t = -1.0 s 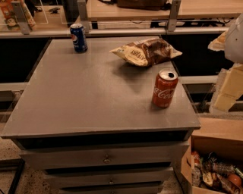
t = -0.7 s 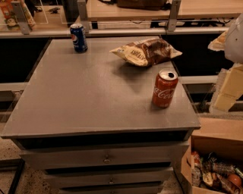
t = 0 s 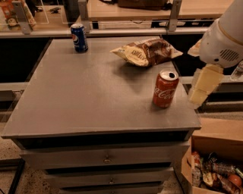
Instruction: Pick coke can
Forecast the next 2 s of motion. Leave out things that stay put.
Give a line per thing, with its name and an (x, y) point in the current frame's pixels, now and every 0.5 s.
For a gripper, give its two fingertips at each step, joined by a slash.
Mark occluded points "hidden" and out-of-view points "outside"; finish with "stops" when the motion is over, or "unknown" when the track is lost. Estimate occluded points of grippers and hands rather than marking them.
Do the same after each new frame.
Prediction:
red coke can: (165, 89) (164, 88) (164, 88) (161, 85) (161, 78)
robot gripper: (191, 107)/(190, 95) (177, 100)/(175, 90) (162, 94)/(161, 84) (160, 90)/(159, 81) (161, 82)/(159, 73)

